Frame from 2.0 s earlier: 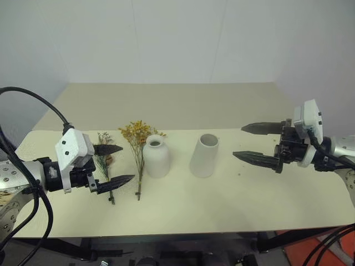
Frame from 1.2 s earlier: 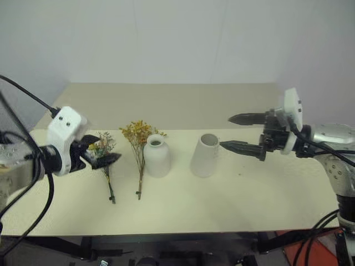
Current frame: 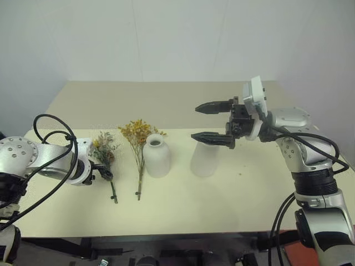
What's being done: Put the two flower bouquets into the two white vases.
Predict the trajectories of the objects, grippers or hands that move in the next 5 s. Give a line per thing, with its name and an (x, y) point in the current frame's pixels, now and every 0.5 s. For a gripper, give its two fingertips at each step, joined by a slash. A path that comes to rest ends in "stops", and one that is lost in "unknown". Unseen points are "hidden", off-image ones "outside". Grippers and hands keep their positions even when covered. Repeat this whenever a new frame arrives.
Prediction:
green mixed bouquet with pine cone: (107, 163) (108, 162) (103, 117) (97, 72) (114, 34) (135, 52) (156, 70) (158, 83) (159, 99) (161, 114) (159, 117)
left gripper: (107, 174)/(112, 178) (113, 173)/(115, 176) (109, 140)/(112, 142) (106, 106)/(109, 108) (130, 71)/(133, 74) (144, 90)/(146, 92) (158, 109)/(160, 111) (159, 120)/(162, 123) (156, 127)/(159, 131) (139, 134)/(149, 142) (118, 144)/(134, 155)
right gripper: (195, 110)/(190, 135) (196, 109)/(191, 136) (200, 113)/(195, 139) (203, 116)/(198, 142) (207, 121)/(201, 146) (210, 123)/(204, 147) (213, 126)/(207, 149) (206, 121)/(200, 144) (198, 121)/(192, 143) (197, 124)/(192, 147) (198, 128)/(195, 153)

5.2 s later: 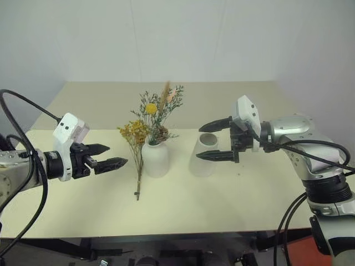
yellow flower bouquet: (139, 154) (139, 154) (139, 154) (135, 155) (124, 137) (108, 83) (125, 18) (166, 14) (211, 48) (220, 54) (223, 61)
left gripper: (110, 148)/(128, 160) (124, 161)/(136, 168) (143, 170)/(148, 175) (133, 174)/(136, 176) (120, 162)/(123, 164) (112, 118)/(115, 120) (136, 64)/(138, 66) (174, 58)/(176, 60) (201, 98)/(203, 100) (211, 102)/(214, 104) (213, 107)/(216, 109)
right gripper: (199, 130)/(196, 155) (197, 136)/(197, 164) (196, 143)/(197, 173) (198, 144)/(199, 174) (201, 143)/(202, 171) (210, 138)/(208, 164) (226, 130)/(219, 153) (229, 128)/(221, 151) (230, 128)/(222, 151) (233, 130)/(225, 152) (238, 131)/(229, 152)

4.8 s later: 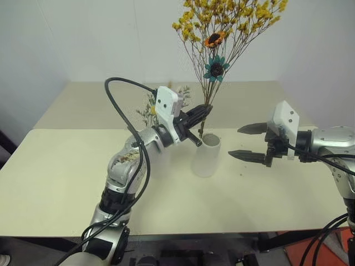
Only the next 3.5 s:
yellow flower bouquet: (220, 59) (228, 64) (232, 74) (232, 88) (230, 110) (226, 116) stops
left gripper: (210, 105)/(213, 107) (218, 109)/(221, 111) (217, 120)/(220, 122) (215, 119)/(223, 125) (205, 122)/(222, 135) (190, 128)/(210, 142) (181, 124)/(202, 141) (175, 108)/(196, 130)

